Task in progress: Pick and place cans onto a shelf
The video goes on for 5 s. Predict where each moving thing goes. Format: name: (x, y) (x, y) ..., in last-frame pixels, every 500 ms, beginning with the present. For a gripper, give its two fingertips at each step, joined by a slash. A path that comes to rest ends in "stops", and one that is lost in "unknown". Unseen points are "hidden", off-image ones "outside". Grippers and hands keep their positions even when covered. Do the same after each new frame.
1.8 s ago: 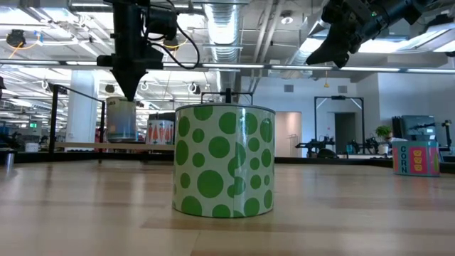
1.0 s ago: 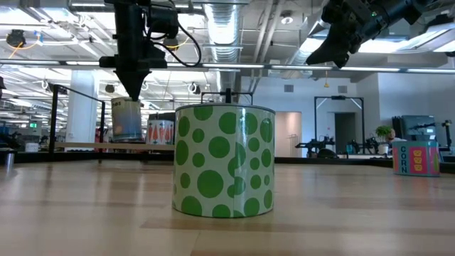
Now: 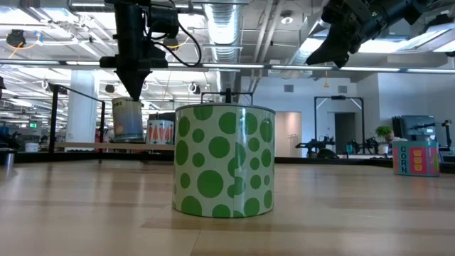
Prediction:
robot's left gripper: (136, 100)/(136, 100) (136, 99)/(138, 100) (133, 96)/(137, 97) (139, 65)/(139, 65) (22, 17)/(22, 17) outside outside outside (17, 21)/(17, 21) (154, 49)/(154, 49) (155, 53)/(155, 53)
robot's right gripper: (307, 62)/(307, 63) (307, 62)/(307, 63) (307, 62)/(307, 63) (305, 60)/(305, 60) (308, 54)/(307, 54) (307, 54)/(307, 54) (309, 51)/(308, 52) (309, 51)/(309, 51) (309, 51)/(308, 52) (307, 54)/(307, 55) (306, 58)/(306, 59)

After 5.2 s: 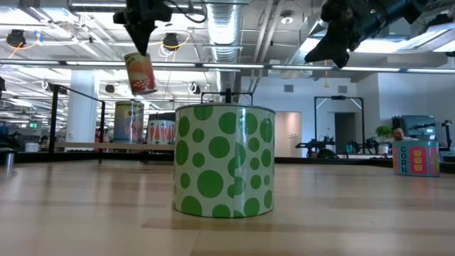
red and yellow corn can: (140, 73) (109, 89) (88, 107) (95, 116) (97, 120) stops
robot's left gripper: (142, 55)/(142, 55) (111, 72)/(111, 72) (98, 88)/(98, 88) (104, 98)/(104, 98) (106, 102)/(106, 102) (105, 101)/(107, 102) (105, 101)/(108, 102) (107, 91)/(109, 92) (156, 45)/(156, 45) (199, 25)/(200, 25) (227, 39)/(227, 39)
robot's right gripper: (305, 60)/(305, 61) (305, 60)/(305, 61) (305, 60)/(305, 61) (305, 60)/(305, 61) (305, 61)/(305, 62) (305, 61)/(305, 62) (305, 61)/(305, 62) (305, 61)/(305, 62) (307, 62)/(307, 62) (312, 65)/(312, 65) (326, 65)/(325, 65)

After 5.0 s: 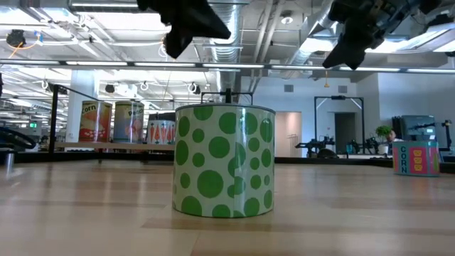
pale green labelled can: hidden hidden hidden hidden (216, 108) (177, 94) (143, 86) (144, 118) (144, 123) stops
robot's left gripper: (228, 36)/(228, 36) (221, 72)/(222, 68) (241, 98)/(243, 94) (235, 117)/(236, 117) (221, 78)/(221, 78) (182, 32)/(182, 32) (155, 75)/(155, 75) (156, 101)/(156, 101) (154, 108)/(154, 108) stops
robot's right gripper: (326, 65)/(325, 65) (310, 74)/(310, 75) (287, 66)/(287, 67) (289, 46)/(289, 47) (288, 51)/(288, 51) stops

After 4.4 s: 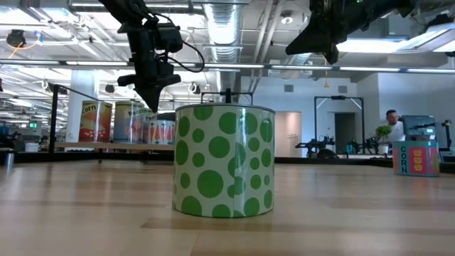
pink and teal corn can: (416, 159) (416, 159) (416, 159) (416, 159) (416, 159) (416, 159) (412, 159) hidden (183, 144) (185, 154) (185, 154)
robot's left gripper: (155, 111)/(155, 111) (153, 109)/(153, 109) (152, 108)/(155, 109) (159, 69)/(161, 69) (175, 38)/(175, 37) (175, 39)/(175, 39) (176, 37)/(176, 37) (174, 28)/(174, 27) (158, 19)/(158, 19) (156, 21)/(156, 21) (160, 25)/(160, 25)
robot's right gripper: (287, 52)/(287, 53) (287, 52)/(287, 53) (287, 52)/(287, 53) (312, 59)/(312, 59) (393, 116)/(394, 119) (401, 141)/(408, 140) (370, 139)/(371, 139) (243, 126)/(244, 126) (183, 131)/(185, 131) (183, 125)/(190, 126) (200, 65)/(200, 65)

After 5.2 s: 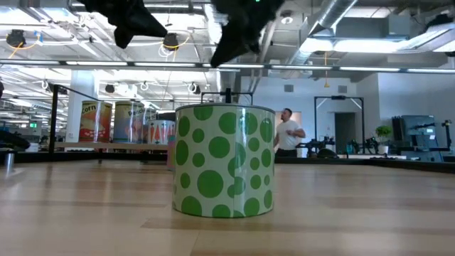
pink and teal corn can: (185, 154) (185, 154) (185, 154) (179, 153) (181, 93) (176, 84) (177, 112) (176, 122) (173, 124) (173, 125) (173, 128)
robot's left gripper: (167, 36)/(167, 36) (170, 80)/(170, 79) (183, 125)/(185, 124) (183, 141)/(183, 141) (196, 75)/(196, 75) (180, 71)/(180, 71) (187, 108)/(187, 108) (184, 119)/(184, 119) (182, 119)/(182, 119) (182, 119)/(182, 119) (181, 123)/(182, 123)
robot's right gripper: (213, 66)/(213, 66) (283, 72)/(283, 72) (312, 68)/(312, 69) (316, 64)/(316, 64) (316, 64)/(316, 64) (314, 62)/(314, 62) stops

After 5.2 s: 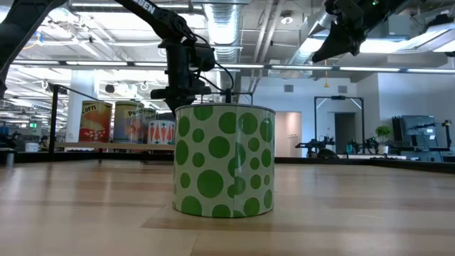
robot's left gripper: (181, 123)/(182, 123) (186, 122)/(188, 122) (188, 122)/(188, 122) (184, 123)/(184, 123) (180, 124)/(180, 124) (172, 125)/(172, 125) (167, 125)/(167, 125) (168, 123)/(168, 123) (200, 98)/(201, 98) (198, 79)/(198, 79) (188, 49)/(188, 49)
robot's right gripper: (312, 61)/(313, 61) (312, 61)/(313, 61) (312, 61)/(313, 61) (312, 61)/(313, 61) (312, 61)/(313, 61) (312, 61)/(313, 61) (312, 61)/(313, 61) (312, 61)/(313, 61) (308, 51)/(308, 51) (322, 34)/(322, 34) (354, 46)/(354, 46)

